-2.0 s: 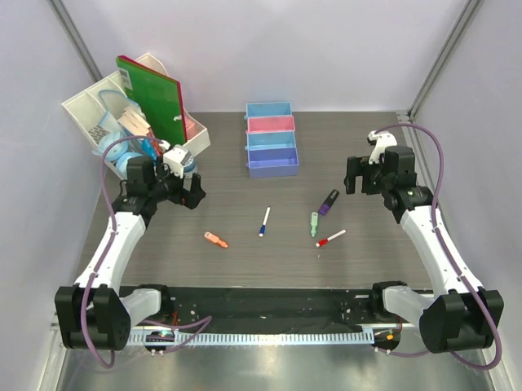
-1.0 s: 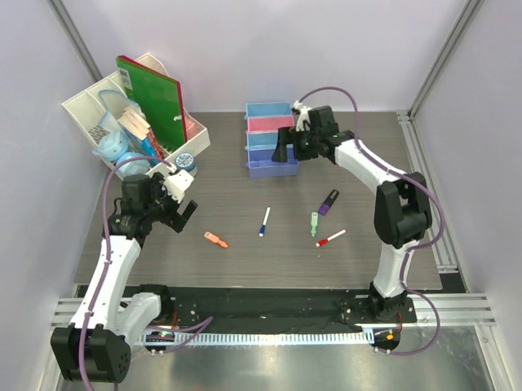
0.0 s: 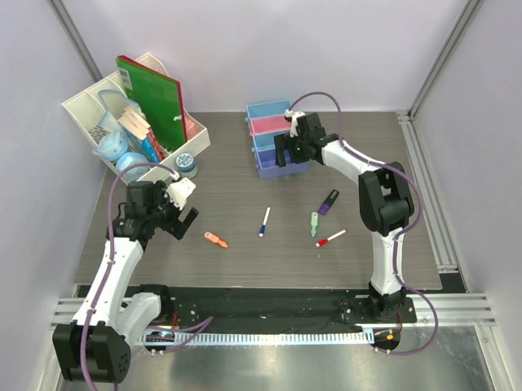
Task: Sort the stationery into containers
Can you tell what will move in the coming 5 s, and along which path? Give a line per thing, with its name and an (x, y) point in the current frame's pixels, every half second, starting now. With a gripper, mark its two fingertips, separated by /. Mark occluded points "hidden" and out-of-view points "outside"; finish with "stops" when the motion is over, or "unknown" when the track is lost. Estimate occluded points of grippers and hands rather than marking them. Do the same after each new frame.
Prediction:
blue, pink and purple compartment organizer: (277, 139) (288, 140) (295, 141) (295, 141) (293, 143) (281, 159) (272, 171) stops
robot's left gripper: (168, 205)/(190, 224) (169, 205)/(191, 223) (171, 204)/(192, 223) (169, 196)/(192, 213) (167, 196)/(190, 212) (167, 195)/(190, 211) (172, 186)/(195, 202) (197, 159)/(217, 174) (209, 143)/(230, 158) (212, 147)/(233, 162) (216, 149)/(237, 165)
robot's right gripper: (279, 162)/(300, 157) (307, 155)/(330, 150) (301, 139)/(324, 130) (276, 122)/(298, 111) (277, 132)/(297, 120) (258, 163)/(275, 145) (264, 151)/(285, 135) (296, 167)/(317, 149) (308, 173)/(329, 156) (311, 172)/(332, 157) (316, 163)/(337, 149)

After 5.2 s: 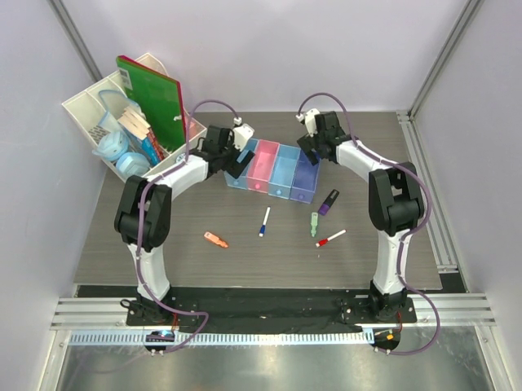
round blue jar with patterned lid: (186, 165) (186, 165) hidden hidden (186, 165) (186, 165) (188, 165) (191, 163) (195, 164) (203, 174) (210, 186)
robot's left gripper: (221, 153)/(241, 169) (230, 159)/(249, 176) (219, 154)/(240, 170) (189, 151)/(216, 159) (174, 168)/(200, 168) (176, 170)/(201, 170) (175, 165)/(200, 166) (180, 161)/(198, 162) (185, 162)/(204, 164) (193, 172)/(211, 176) (202, 180)/(218, 188)
robot's right gripper: (316, 156)/(337, 142) (313, 143)/(333, 129) (318, 146)/(340, 131) (324, 141)/(349, 126) (322, 146)/(347, 132) (320, 148)/(345, 134) (319, 151)/(343, 137) (317, 153)/(341, 140) (316, 154)/(341, 139) (313, 154)/(338, 139) (307, 162)/(330, 145)

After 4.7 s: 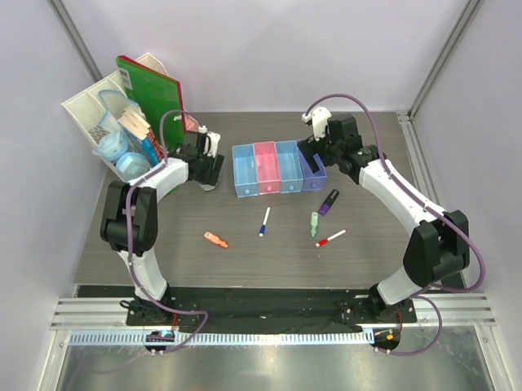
round blue jar with patterned lid: (206, 178) (212, 190) (228, 212) (244, 225) (246, 226) (246, 226) (246, 226) (246, 226) (251, 228) hidden hidden
robot's left gripper: (198, 176)/(215, 181) (204, 187)/(219, 196) (219, 207)/(231, 221) (240, 217)/(250, 234) (233, 207)/(248, 231) (177, 186)/(204, 203) (145, 192)/(176, 201) (143, 194)/(175, 202) (146, 195)/(177, 204) (157, 201)/(186, 211) (165, 203)/(193, 215)
robot's right gripper: (310, 160)/(334, 144) (307, 163)/(330, 145) (305, 168)/(328, 149) (309, 171)/(332, 151) (311, 184)/(333, 162) (283, 218)/(296, 194) (245, 234)/(253, 209) (239, 233)/(246, 210) (244, 233)/(250, 215) (248, 203)/(255, 184) (296, 131)/(311, 119)

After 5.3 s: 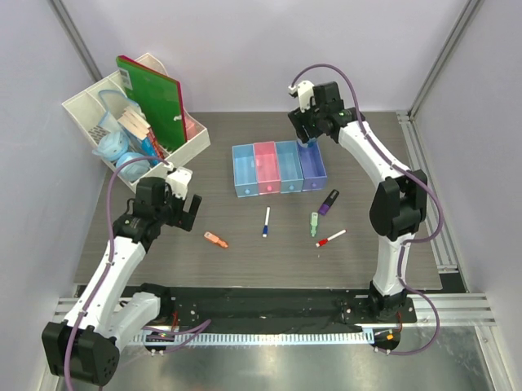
round blue jar with patterned lid: (306, 137) (311, 142) (309, 150) (308, 152) stops
robot's left gripper: (166, 204)/(194, 215) (167, 206)/(194, 218) (168, 207)/(195, 219) (169, 208)/(195, 220) (170, 208)/(196, 220) (170, 208)/(197, 220) (173, 206)/(199, 218) (174, 203)/(198, 218) (159, 197)/(182, 212) (155, 197)/(175, 213) (155, 188)/(173, 204)
robot's right gripper: (300, 134)/(315, 124) (304, 141)/(319, 132) (301, 146)/(316, 138) (301, 148)/(315, 139) (301, 148)/(316, 139) (301, 146)/(321, 135) (323, 156)/(346, 146) (329, 199)/(350, 194) (320, 205)/(341, 201) (315, 210)/(336, 206) (315, 209)/(336, 205)

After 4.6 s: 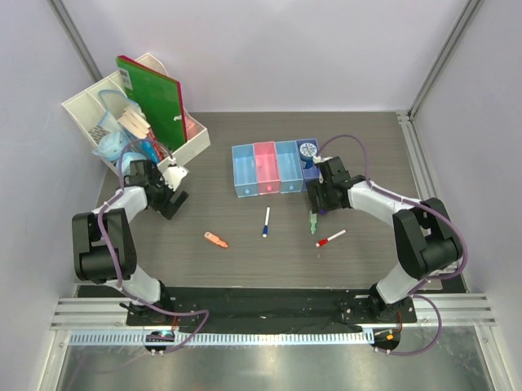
black highlighter with green cap: hidden (162, 192) (166, 200) (174, 197) (222, 177) (238, 158) (249, 156) (264, 165) (271, 166) (266, 166) (264, 166)
robot's left gripper: (156, 195)/(175, 211) (158, 189)/(174, 204) (167, 197)/(170, 201) (173, 197)/(177, 201) (224, 175)/(227, 180) (235, 153)/(240, 156) (246, 156)/(252, 158) (267, 167)/(273, 169) (270, 163)/(276, 165) (259, 161)/(281, 166) (263, 164)/(283, 175)
robot's right gripper: (315, 210)/(336, 205) (316, 209)/(336, 205) (318, 209)/(338, 205) (320, 207)/(341, 204) (323, 206)/(344, 203) (325, 205)/(342, 203) (328, 205)/(336, 204) (330, 205)/(336, 204) (332, 207)/(338, 206) (335, 203)/(341, 202) (341, 195)/(347, 193)

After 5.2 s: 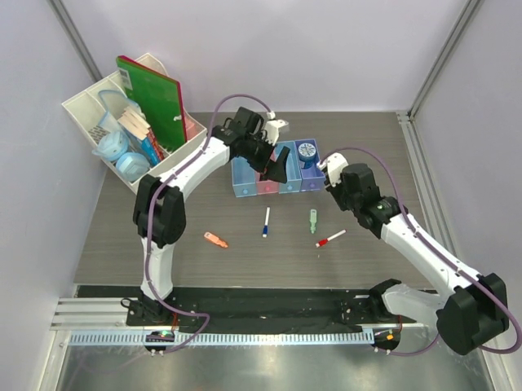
black highlighter with purple cap: hidden hidden hidden hidden (285, 194) hidden (264, 172) (266, 163) stops
robot's left gripper: (271, 169)/(287, 181) (280, 177)/(283, 193) (280, 188)/(279, 205) (281, 193)/(279, 210) (278, 201)/(278, 205) (276, 202)/(276, 204) (263, 191)/(265, 192) (264, 161)/(267, 161) (263, 158)/(265, 158) (261, 161)/(273, 163) (249, 159)/(266, 166)
robot's right gripper: (339, 194)/(344, 190) (327, 192)/(330, 186) (318, 195)/(318, 188) (297, 197)/(296, 191) (286, 196)/(284, 189) (287, 202)/(284, 180) (297, 180)/(314, 156) (314, 223)/(326, 200) (318, 228)/(329, 205) (319, 227)/(331, 205) (307, 208)/(326, 193)

